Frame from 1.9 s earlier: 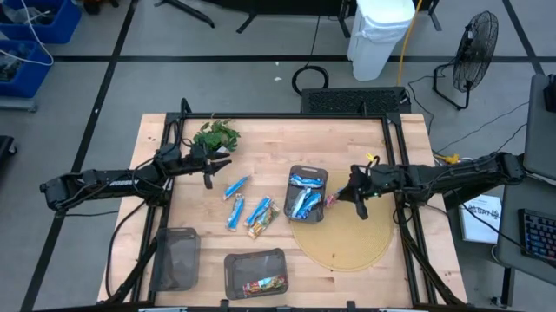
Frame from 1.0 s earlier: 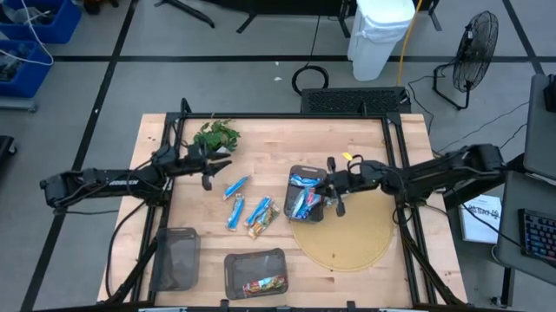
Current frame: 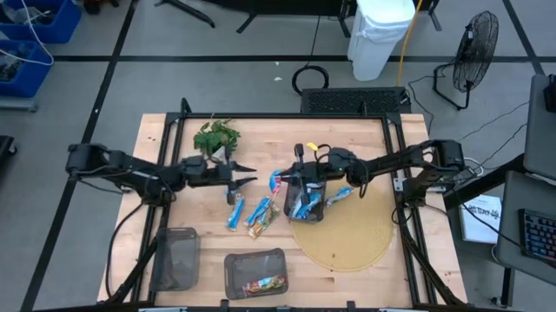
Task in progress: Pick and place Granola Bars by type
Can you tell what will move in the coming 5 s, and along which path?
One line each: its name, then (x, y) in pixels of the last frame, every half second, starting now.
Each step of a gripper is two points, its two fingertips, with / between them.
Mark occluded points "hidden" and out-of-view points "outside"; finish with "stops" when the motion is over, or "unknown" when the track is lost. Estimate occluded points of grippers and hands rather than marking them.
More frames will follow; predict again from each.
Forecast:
blue and pink granola bar: (275, 181) (275, 181) (275, 181) (275, 181) (275, 181) (275, 181) (275, 182) (274, 183) (273, 185) (272, 187) (259, 213)
robot's left gripper: (257, 170)/(258, 177) (274, 159)/(277, 174) (278, 162)/(280, 180) (280, 161)/(281, 179) (286, 160)/(288, 177) (286, 161)/(288, 177) (287, 168)/(287, 170) (287, 169)/(287, 171) (286, 168)/(287, 169) (286, 171)/(287, 172) (278, 201)/(278, 202)
robot's right gripper: (274, 175)/(274, 175) (273, 175)/(273, 174) (273, 174)/(273, 173) (273, 173)/(273, 173) (273, 173)/(273, 173) (273, 174)/(273, 173) (273, 174)/(273, 173) (273, 176)/(273, 171) (276, 179)/(275, 163) (297, 165)/(300, 150) (320, 154)/(326, 141)

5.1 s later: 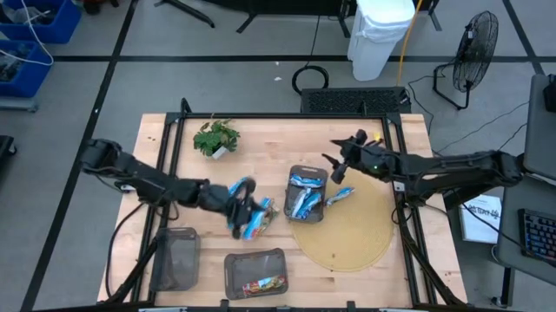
blue and pink granola bar: (253, 224) (233, 259) (237, 274) (242, 275) (248, 276) stops
robot's left gripper: (271, 215)/(271, 216) (253, 256)/(252, 257) (256, 272)/(255, 273) (257, 273)/(254, 277) (263, 268)/(254, 277) (265, 263)/(257, 274) (259, 218)/(256, 231) (254, 182)/(254, 195) (248, 166)/(249, 178) (238, 159)/(240, 170) (238, 159)/(240, 170)
robot's right gripper: (324, 151)/(332, 139) (329, 149)/(337, 138) (329, 149)/(337, 139) (329, 149)/(337, 139) (329, 149)/(337, 139) (329, 149)/(337, 139) (328, 151)/(336, 141) (323, 170)/(326, 157) (326, 170)/(329, 157) (337, 182)/(339, 169) (339, 197)/(340, 184)

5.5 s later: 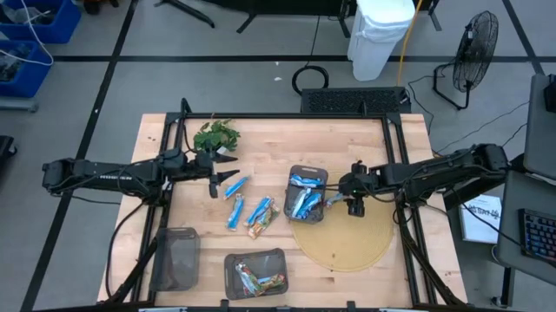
blue and pink granola bar: (340, 196) (340, 196) (340, 196) (340, 196) (340, 197) (340, 199) (336, 201) (323, 206) (308, 189) (305, 184) (304, 180)
robot's left gripper: (238, 159)/(240, 170) (238, 160)/(240, 171) (238, 160)/(240, 171) (238, 160)/(240, 171) (238, 160)/(240, 171) (238, 160)/(240, 171) (238, 160)/(240, 171) (238, 157)/(240, 169) (247, 161)/(248, 174) (280, 169)/(281, 186) (294, 183)/(293, 193)
robot's right gripper: (343, 198)/(344, 185) (343, 195)/(345, 183) (344, 196)/(345, 185) (347, 197)/(349, 187) (346, 196)/(347, 188) (344, 192)/(344, 192) (336, 193)/(336, 193) (316, 195)/(316, 195) (301, 176)/(301, 176) (300, 171)/(300, 171) (300, 167)/(300, 167)

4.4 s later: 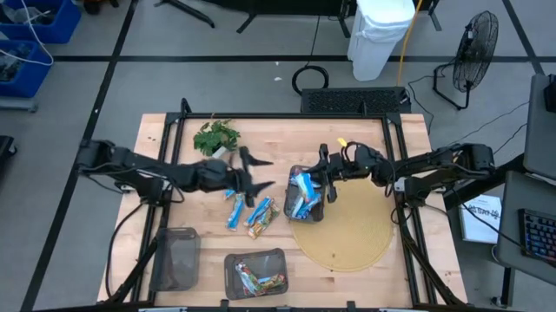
blue and pink granola bar: (305, 185) (304, 180) (304, 180) (304, 180) (304, 180) (304, 180) (304, 179) (305, 181) (304, 184) (295, 185) (278, 183)
robot's left gripper: (274, 164)/(276, 182) (292, 179)/(291, 190) (301, 185)/(299, 192) (306, 186)/(304, 193) (307, 188)/(305, 196) (308, 184)/(305, 192) (309, 184)/(307, 191) (308, 189)/(308, 190) (308, 192)/(308, 193) (299, 190)/(299, 192) (282, 194)/(282, 195)
robot's right gripper: (300, 172)/(300, 172) (300, 167)/(300, 167) (300, 168)/(300, 168) (300, 168)/(300, 168) (300, 168)/(300, 168) (300, 168)/(300, 168) (300, 167)/(300, 167) (300, 168)/(300, 168) (300, 170)/(299, 166) (302, 177)/(301, 164) (318, 175)/(319, 163)

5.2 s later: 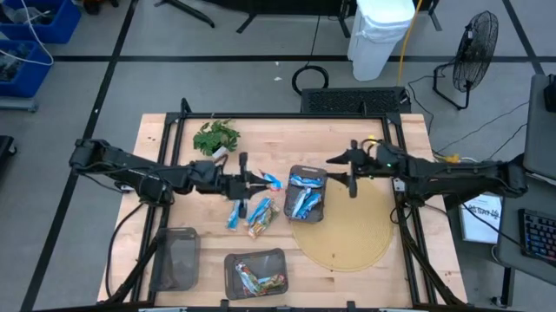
blue and pink granola bar: (270, 181) (261, 188) (253, 194) (245, 220) (256, 238) (257, 250) (258, 262) (260, 269) (262, 270) (266, 270) (269, 271)
robot's left gripper: (274, 185)/(274, 186) (261, 188)/(261, 189) (260, 196)/(260, 197) (253, 223)/(252, 225) (261, 241)/(261, 242) (275, 247)/(275, 248) (273, 261)/(273, 262) (263, 269)/(264, 270) (266, 268)/(267, 270) (271, 271)/(272, 275) (275, 266)/(275, 276)
robot's right gripper: (325, 170)/(327, 159) (341, 163)/(344, 152) (347, 161)/(350, 150) stops

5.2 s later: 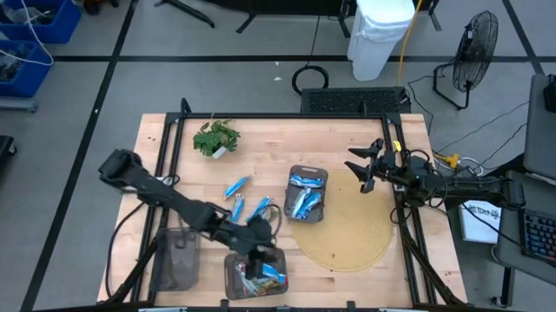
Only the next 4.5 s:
blue granola bar: (235, 186) (235, 186) (235, 186) (235, 186) (235, 186) (235, 186) (235, 186) (235, 185) (238, 188) (225, 220)
robot's left gripper: (277, 248)/(277, 259) (247, 188)/(253, 197) (251, 174)/(255, 183) (248, 161)/(252, 168) (241, 173)/(245, 180) (239, 182)/(244, 189) (239, 180)/(243, 187) (240, 182)/(241, 182) (245, 187)/(245, 188) (228, 229)/(228, 230)

